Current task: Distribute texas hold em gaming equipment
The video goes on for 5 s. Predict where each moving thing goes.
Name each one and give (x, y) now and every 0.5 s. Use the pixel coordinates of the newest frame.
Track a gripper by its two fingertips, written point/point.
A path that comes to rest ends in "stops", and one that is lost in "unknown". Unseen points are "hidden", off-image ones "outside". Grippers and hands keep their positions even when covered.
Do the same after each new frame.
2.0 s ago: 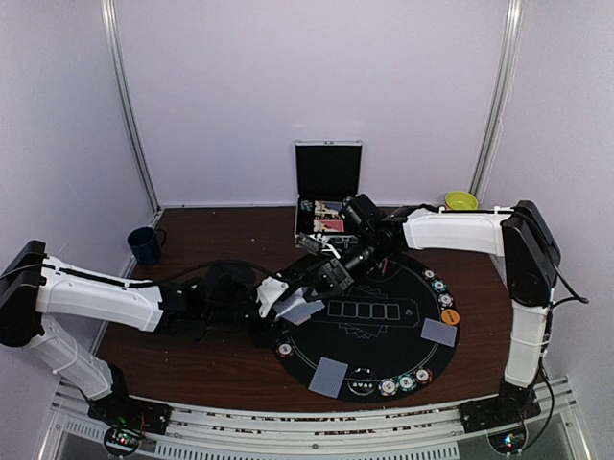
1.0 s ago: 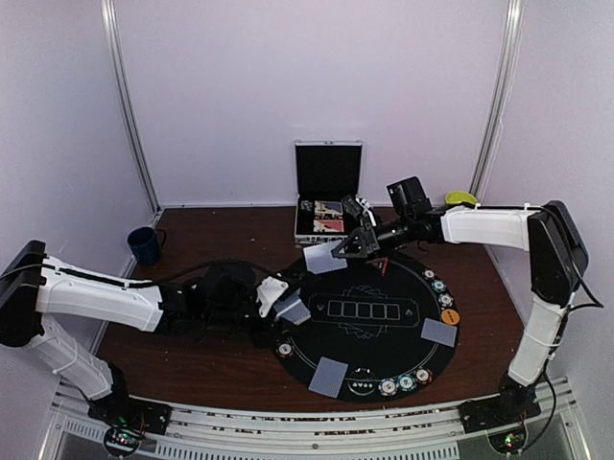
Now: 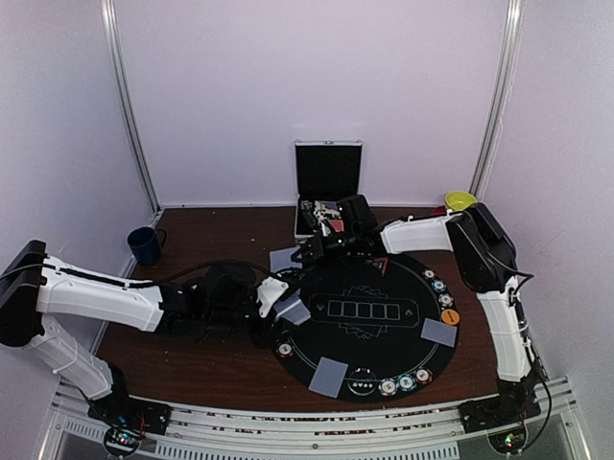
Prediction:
blue-backed playing card: (286, 260) (284, 267) (286, 274) (286, 279) stops
right gripper: (292, 256)/(293, 259) (289, 264)/(290, 267) (291, 271)/(291, 274) (291, 275)/(293, 278) (290, 273)/(293, 279) (290, 270)/(294, 280) (290, 268)/(295, 279) (291, 264)/(296, 275) (306, 248)/(310, 258) (307, 253)/(311, 265) (297, 271)/(302, 285)

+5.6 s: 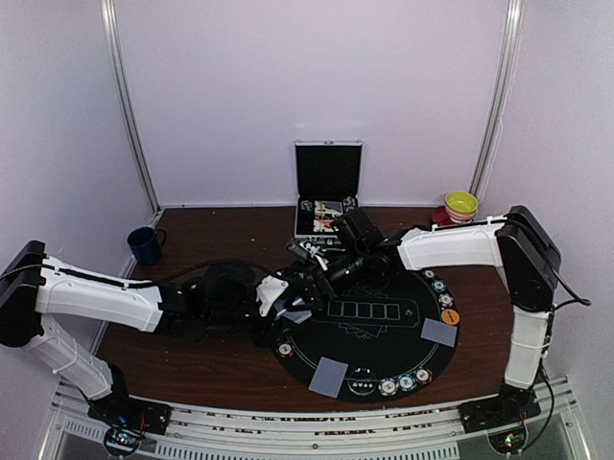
blue-backed playing card: (292, 307) (293, 307) (298, 306) (326, 300) (369, 291) (412, 282) (428, 291) (435, 306) (441, 320) (440, 325) (439, 329)
right gripper: (287, 291)/(292, 308) (291, 299)/(294, 307) (298, 299)/(300, 302) (328, 291)/(330, 294) (373, 283)/(375, 286) (417, 274)/(419, 278) (434, 283)/(436, 287) (442, 298)/(444, 301) (449, 311)/(451, 314) (451, 315)/(455, 321) (453, 319)/(459, 327)

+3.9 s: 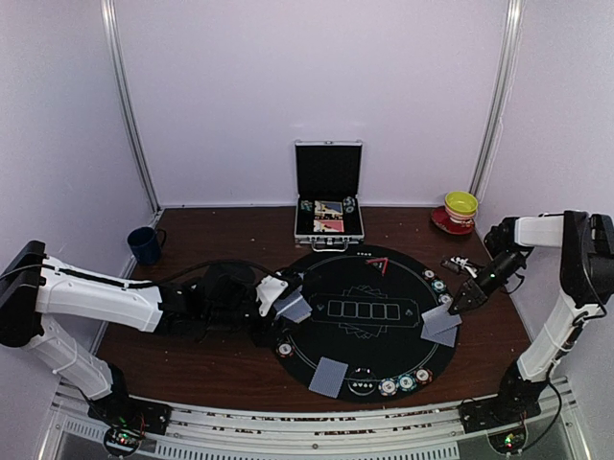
right gripper: (449, 310)/(451, 313) (451, 314)/(454, 320) (453, 318)/(458, 326) (428, 298)/(442, 306) (375, 277)/(397, 285) (309, 283)/(326, 295) (290, 288)/(303, 302) (286, 293)/(295, 306) (293, 300)/(297, 306) (291, 298)/(297, 309) (288, 305)/(292, 312)

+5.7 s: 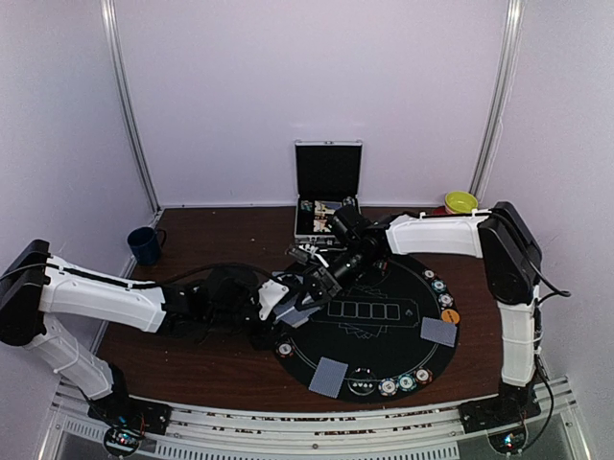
blue-backed playing card: (298, 308) (304, 306) (316, 307) (331, 323) (335, 348) (331, 367) (331, 372) stops
right gripper: (296, 305)/(298, 309) (307, 296)/(309, 299) (321, 297)/(324, 299) (335, 313)/(338, 315) (337, 338)/(341, 340) (333, 358)/(336, 360) (332, 362)/(337, 364) (332, 362)/(338, 363) (332, 353)/(338, 351) (333, 327)/(340, 325) (330, 285)/(345, 293)

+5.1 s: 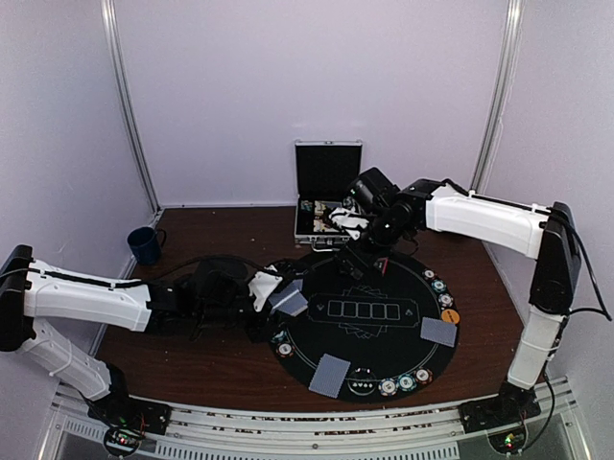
deck of blue-backed cards: (288, 300) (289, 301) (289, 303) (289, 304) (289, 304) (289, 305) (289, 306) (287, 305) (278, 298) (269, 290) (268, 291)
blue-backed black three card: (288, 299) (289, 300) (289, 302) (290, 303) (291, 303) (295, 303) (303, 299) (323, 267) (327, 268) (323, 283) (318, 295)
blue-backed playing card: hidden hidden hidden hidden hidden hidden (289, 306) (287, 304) (278, 297) (269, 289) (268, 290)
left gripper: (281, 289)/(282, 304) (282, 291)/(283, 305) (283, 292)/(283, 306) (283, 293)/(283, 308) (283, 294)/(283, 308) (283, 295)/(283, 309) (284, 296)/(283, 310) (283, 295)/(282, 309) (274, 287)/(273, 301) (266, 279)/(263, 293) (265, 280)/(262, 295)
right gripper: (329, 273)/(346, 285) (320, 269)/(338, 283) (300, 279)/(312, 293) (283, 291)/(290, 302) (286, 299)/(288, 303) (292, 296)/(294, 299) (302, 286)/(304, 289) (324, 259)/(326, 262) (326, 263)/(329, 266) (322, 279)/(325, 282) (317, 290)/(320, 294)

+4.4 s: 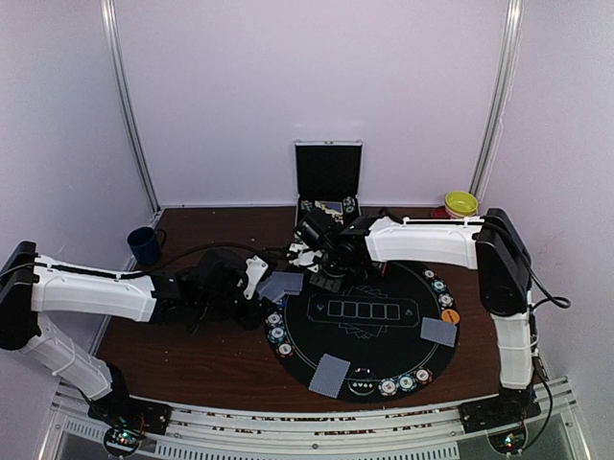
deck of blue-backed cards: (269, 289) (268, 291) (268, 292) (268, 292) (270, 292) (275, 297) (290, 310) stops
blue-backed black three card: (324, 282) (319, 294) (313, 306) stops
blue-backed playing card: (269, 288) (268, 290) (268, 291) (268, 291) (270, 291) (275, 296) (290, 309) (290, 309) (290, 309) (296, 311) (317, 292)
left gripper: (266, 279)/(263, 293) (265, 280)/(262, 295) (265, 282)/(262, 296) (265, 281)/(263, 296) (266, 281)/(264, 296) (270, 285)/(270, 301) (284, 299)/(284, 313) stops
right gripper: (322, 277)/(325, 280) (318, 289)/(320, 292) (314, 301)/(316, 305) (312, 302)/(317, 310) (307, 297)/(316, 310) (303, 268)/(316, 276) (283, 285)/(295, 295) (282, 301)/(291, 313) (287, 306)/(290, 311) (299, 306)/(302, 309) (321, 286)/(324, 289)

